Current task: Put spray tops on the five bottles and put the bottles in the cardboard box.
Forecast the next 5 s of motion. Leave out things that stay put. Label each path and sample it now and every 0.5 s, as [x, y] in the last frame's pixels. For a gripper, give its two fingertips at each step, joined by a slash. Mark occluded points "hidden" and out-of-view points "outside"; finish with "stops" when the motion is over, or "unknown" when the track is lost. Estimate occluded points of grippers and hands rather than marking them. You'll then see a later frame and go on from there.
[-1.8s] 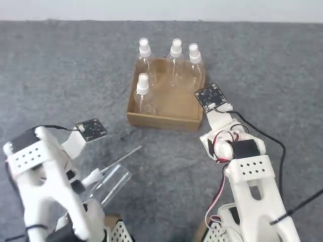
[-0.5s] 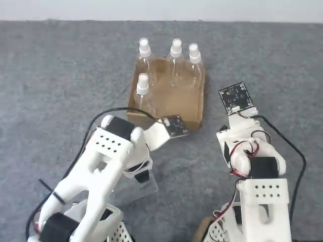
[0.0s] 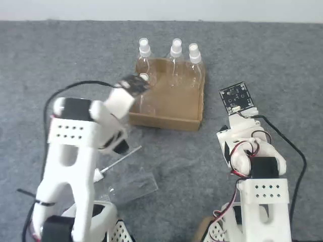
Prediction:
clear plastic bottle: [131, 190] [131, 190] [131, 190] [131, 190] [131, 190] [131, 190] [131, 190] [131, 190] [133, 191] [142, 185] [153, 173]
left gripper: [125, 152]/[105, 140] [86, 140]/[65, 136] [80, 142]/[59, 141] [79, 154]/[59, 157] [69, 157]/[52, 165] [61, 160]/[47, 169] stops
right gripper: [223, 142]/[242, 137] [223, 142]/[242, 137] [220, 142]/[239, 136] [206, 151]/[224, 140] [176, 172]/[189, 150] [157, 188]/[163, 152] [143, 200]/[147, 164] [141, 199]/[141, 175] [143, 199]/[143, 177] [152, 195]/[154, 173] [164, 186]/[169, 163]

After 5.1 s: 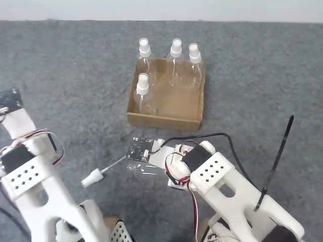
clear plastic bottle: [155, 170] [160, 172] hidden hidden hidden hidden hidden hidden [177, 159] [178, 157] [179, 156]
left gripper: [61, 160]/[47, 169] [61, 160]/[47, 169] [61, 160]/[47, 169] [61, 160]/[47, 169] [61, 160]/[47, 169] [61, 160]/[47, 169] [61, 160]/[47, 169] [63, 160]/[48, 169] [69, 159]/[53, 166] [83, 160]/[60, 163] [92, 176]/[70, 169]
right gripper: [165, 184]/[171, 161] [166, 185]/[172, 159] [161, 191]/[165, 161] [150, 191]/[155, 161] [150, 191]/[152, 163] [151, 191]/[153, 163] [151, 191]/[158, 164] [152, 191]/[163, 168] [162, 178]/[176, 159] [169, 167]/[185, 150] [170, 166]/[186, 149]

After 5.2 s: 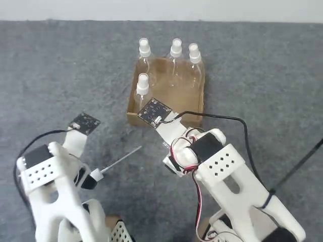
white spray top with tube: [106, 169] [103, 166] [100, 157] [98, 155] [96, 153] [96, 153] [96, 153] [97, 153] [95, 157] [93, 162] [92, 164]
left gripper: [93, 187]/[75, 174] [88, 184]/[79, 174] [85, 174]/[77, 165] [81, 168]/[70, 170] [78, 163]/[65, 173] [83, 167]/[65, 170] [82, 169]/[66, 169] [79, 166]/[65, 162] [74, 158]/[60, 157] [67, 148]/[54, 153] [79, 145]/[61, 155]

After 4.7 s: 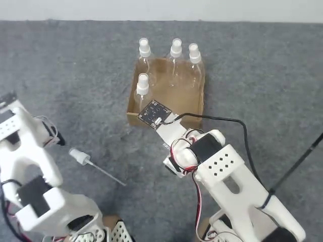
white spray top with tube: [92, 164] [92, 164] [92, 164] [91, 164] [88, 161] [79, 155] [75, 149] [72, 144] [69, 138] [79, 128] [84, 125]
left gripper: [65, 144]/[51, 151] [84, 147]/[66, 158] [87, 150]/[70, 161] [84, 150]/[73, 159] [80, 148]/[73, 156] [68, 142]/[61, 151] [61, 136]/[55, 144] [56, 129]/[50, 137] [51, 123]/[45, 131] [60, 109]/[54, 117] [62, 101]/[57, 110]
right gripper: [171, 167]/[187, 150] [171, 167]/[187, 150] [171, 167]/[187, 150] [171, 167]/[187, 150] [171, 167]/[187, 150] [171, 167]/[187, 150] [170, 167]/[187, 149] [170, 166]/[186, 148] [169, 166]/[186, 148] [167, 163]/[185, 145] [166, 160]/[183, 143]

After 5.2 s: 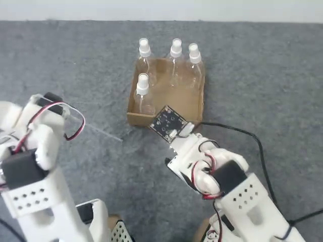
clear plastic bottle: [179, 154] [176, 153] [174, 152] [172, 151] [169, 152] [167, 152] [164, 154] stops
white spray top with tube: [85, 124] [88, 120] [91, 116] [95, 114] [93, 115] [95, 118] [97, 122] [99, 127] [105, 130] [112, 133] [123, 137]
left gripper: [61, 99]/[57, 108] [63, 94]/[59, 105] [64, 90]/[61, 101] [68, 87]/[64, 99] [69, 90]/[64, 101] [71, 95]/[65, 106] [74, 101]/[65, 112] [75, 105]/[66, 117] [83, 108]/[72, 119] [92, 108]/[81, 119] [105, 110]/[94, 120]
right gripper: [166, 159]/[183, 142] [163, 159]/[180, 140] [160, 158]/[177, 139] [158, 157]/[175, 137] [155, 157]/[171, 137] [152, 156]/[168, 136] [149, 159]/[164, 137] [148, 160]/[163, 139] stops

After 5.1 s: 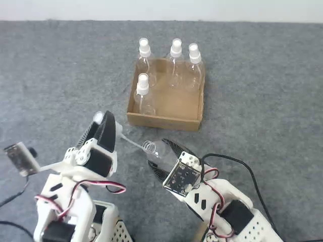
clear plastic bottle: [162, 156] [162, 156] [162, 155] [162, 153] [162, 152] [162, 153] [163, 153] [166, 151] [165, 150] [165, 150] [162, 146]
white spray top with tube: [126, 138] [143, 145] [149, 144] [153, 143] [153, 143] [153, 143] [153, 144] [156, 142] [155, 141] [155, 140] [153, 136]
left gripper: [108, 111]/[97, 120] [132, 118]/[120, 125] [141, 120]/[128, 126] [149, 123]/[135, 127] [149, 123]/[136, 127] [150, 124]/[136, 127] [152, 128]/[137, 129] [168, 135]/[143, 131] [153, 124]/[127, 123] [111, 105]/[87, 116] [115, 99]/[93, 110]
right gripper: [147, 160]/[162, 139] [147, 161]/[162, 139] [148, 160]/[163, 139] [148, 159]/[163, 138] [145, 158]/[162, 138] [145, 159]/[161, 138] [146, 158]/[162, 137] [147, 154]/[166, 134] [147, 153]/[165, 134] [147, 153]/[165, 134] [143, 148]/[162, 128]

